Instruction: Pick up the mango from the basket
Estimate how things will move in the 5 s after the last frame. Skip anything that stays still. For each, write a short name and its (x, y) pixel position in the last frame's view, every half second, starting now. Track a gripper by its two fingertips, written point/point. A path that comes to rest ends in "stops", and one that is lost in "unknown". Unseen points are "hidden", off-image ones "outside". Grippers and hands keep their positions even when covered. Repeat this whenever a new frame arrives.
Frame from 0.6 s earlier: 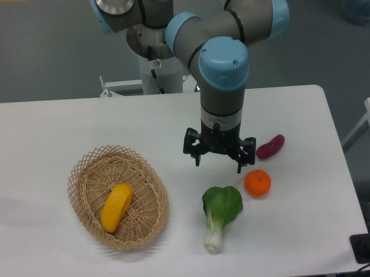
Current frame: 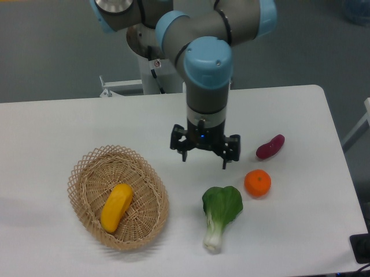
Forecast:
yellow mango: (116, 208) (116, 208) (116, 208) (116, 208) (116, 208) (116, 208) (116, 208) (115, 209) (116, 208) (155, 197) (205, 183)
gripper: (224, 165)/(187, 158) (180, 172)/(145, 165) (148, 190)/(114, 186) (139, 197)/(108, 191) (137, 199)/(106, 193) (132, 200)/(102, 193) (132, 202)/(103, 195) (128, 203)/(109, 198) (128, 201)/(112, 198) (157, 195)/(140, 193) (218, 173)/(200, 170)

